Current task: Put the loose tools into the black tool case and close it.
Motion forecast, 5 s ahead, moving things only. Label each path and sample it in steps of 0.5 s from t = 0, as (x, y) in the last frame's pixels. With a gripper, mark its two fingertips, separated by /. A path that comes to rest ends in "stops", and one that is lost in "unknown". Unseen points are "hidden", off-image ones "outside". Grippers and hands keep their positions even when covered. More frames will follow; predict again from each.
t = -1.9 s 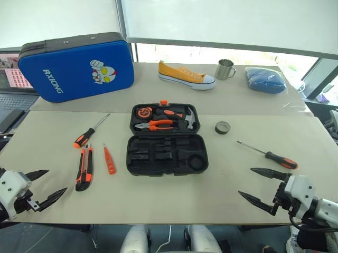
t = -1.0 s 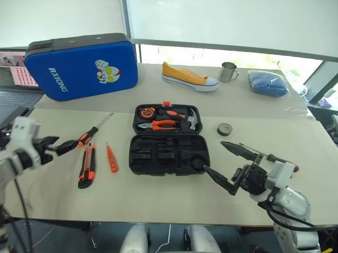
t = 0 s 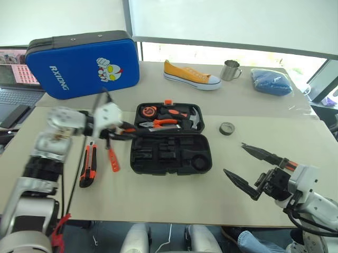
black and orange screwdriver: (148, 130) (158, 137) (160, 139) (161, 140) (162, 141) (161, 142) (158, 143) stops
black and orange screwdriver: (275, 159) (273, 157) (274, 157) (275, 158) (276, 159) (275, 158) (270, 155) (269, 157) (269, 160) (232, 151) (184, 144)
left gripper: (140, 129)/(138, 137) (152, 135)/(150, 140) (157, 136)/(155, 141) (160, 137)/(158, 141) (163, 138)/(161, 142) (140, 128)/(144, 148) (121, 146)/(126, 172) (117, 152)/(121, 178) (115, 154)/(120, 179) (105, 154)/(111, 178) (99, 155)/(108, 177)
right gripper: (241, 146)/(223, 169) (241, 151)/(223, 173) (240, 155)/(222, 177) (238, 158)/(221, 180) (237, 160)/(221, 182) (288, 172)/(263, 186) (323, 169)/(296, 180) (308, 165)/(290, 175) (281, 162)/(277, 170) (231, 150)/(233, 157) (184, 142)/(186, 149)

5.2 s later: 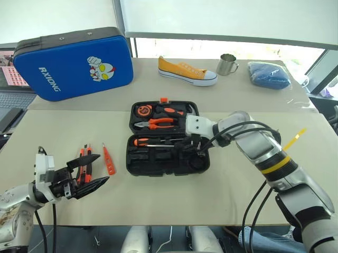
left gripper: (101, 155)/(110, 177) (104, 157)/(112, 179) (103, 157)/(112, 179) (102, 158)/(111, 180) (101, 159)/(111, 180) (98, 161)/(109, 181) (56, 180)/(74, 190) (18, 192)/(45, 192) (82, 150)/(104, 154) (103, 150)/(125, 151) (96, 138)/(117, 137)
right gripper: (175, 143)/(177, 149) (174, 143)/(176, 149) (174, 143)/(175, 148) (171, 142)/(172, 147) (169, 142)/(170, 146) (167, 141)/(168, 145) (188, 146)/(185, 158) (219, 150)/(211, 175) (229, 143)/(220, 171) (226, 135)/(217, 164) (224, 139)/(217, 169)

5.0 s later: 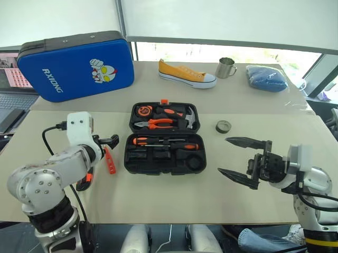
orange voltage tester pen: (109, 160) (110, 160) (108, 160) (105, 140) (146, 143) (146, 145) (148, 148) (151, 151) (152, 149) (152, 151) (150, 152)
left gripper: (96, 138)/(117, 137) (104, 157)/(123, 155) (105, 160)/(112, 160) (101, 144)/(109, 142) (144, 139)/(143, 149) (146, 140)/(144, 150) (149, 143)/(147, 152) (152, 147)/(149, 154) (161, 141)/(159, 151) (155, 146)/(153, 149) (152, 149)/(150, 152)
right gripper: (224, 139)/(217, 169) (222, 139)/(215, 169) (222, 137)/(213, 166) (223, 142)/(216, 170) (231, 141)/(222, 168) (229, 145)/(221, 172) (228, 147)/(220, 173) stops

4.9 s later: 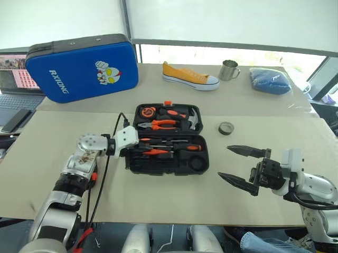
orange and black utility knife: (90, 167) (90, 167) (90, 167) (88, 168) (87, 168) (112, 165) (157, 160) (160, 163) (161, 164) stops
left gripper: (154, 148)/(152, 151) (98, 170)/(108, 172) (31, 195)/(55, 196) (60, 162)/(83, 163) (77, 168)/(94, 167) (108, 164)/(115, 168) (153, 153)/(151, 168) (158, 151)/(157, 167) (164, 146)/(162, 164) (166, 142)/(164, 157) (163, 158)/(160, 161)
right gripper: (226, 147)/(217, 172) (220, 152)/(213, 181) (213, 157)/(208, 192) (208, 161)/(204, 198) (208, 155)/(204, 192) (207, 150)/(203, 183) (205, 144)/(201, 171) (208, 146)/(202, 172) (209, 147)/(203, 173) (209, 148)/(202, 173) (205, 146)/(199, 171)

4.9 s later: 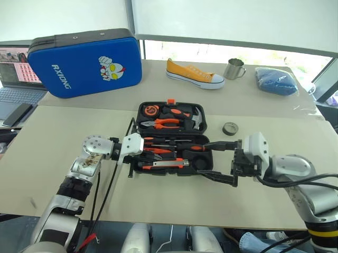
black and orange screwdriver: (163, 140) (162, 142) (161, 142) (160, 142) (158, 142) stops
orange voltage tester pen: (155, 151) (155, 152) (153, 153) (152, 153) stops
roll of black tape: (230, 129) (229, 130) (227, 130) (227, 128) (227, 126) (225, 126) (208, 132) (200, 152) (199, 159) (198, 162) (197, 163)
left gripper: (162, 157)/(160, 160) (164, 160)/(162, 163) (158, 156)/(157, 160) (143, 145)/(146, 156) (127, 134)/(134, 153) (129, 133)/(136, 154) (133, 142)/(136, 168) (132, 152)/(133, 179) (123, 150)/(127, 173) (113, 144)/(121, 162) (120, 136)/(124, 145)
right gripper: (203, 145)/(196, 171) (215, 147)/(208, 170) (237, 142)/(224, 161) (228, 133)/(219, 144) (219, 124)/(214, 127) (222, 123)/(214, 131) (205, 132)/(201, 140) (199, 152)/(195, 160) (200, 150)/(196, 162) (202, 143)/(199, 159) (203, 136)/(202, 145)

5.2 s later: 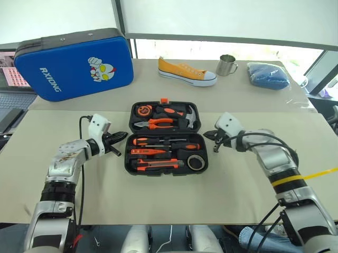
black and orange screwdriver: (156, 141) (163, 145) (167, 158) (166, 158) (166, 157) (166, 155) hidden hidden hidden hidden hidden
black and orange screwdriver: (175, 146) (181, 152) (186, 167) (184, 166) (184, 165) (184, 163) hidden hidden hidden hidden hidden
orange voltage tester pen: (149, 152) (154, 157) (157, 170) (156, 169) (156, 167) (156, 165) hidden hidden hidden hidden hidden
orange and black utility knife: (158, 164) (162, 170) (164, 186) (163, 184) (164, 182) (164, 180) hidden hidden hidden hidden hidden
roll of black tape: (196, 162) (202, 171) (207, 189) (206, 188) (206, 185) (206, 182) hidden hidden hidden hidden hidden
black tool case: (166, 139) (172, 144) (176, 157) (175, 157) (175, 155) (175, 152) (174, 156) (172, 171) (172, 177) (169, 172) (166, 166)
left gripper: (128, 133)/(127, 135) (138, 138)/(137, 142) (144, 147)/(142, 151) (143, 130)/(142, 133) (145, 132)/(144, 135) (144, 131)/(142, 135) (136, 136)/(137, 143) (123, 147)/(129, 159) (128, 147)/(132, 157) (138, 148)/(137, 151) (134, 154)/(133, 158)
right gripper: (203, 133)/(204, 136) (204, 139)/(205, 142) (212, 155)/(213, 159) (207, 140)/(207, 144) (206, 137)/(207, 142) (207, 136)/(207, 140) (214, 140)/(212, 148) (226, 153)/(220, 167) (224, 181)/(221, 189) (204, 194)/(204, 197) (193, 174)/(194, 177)

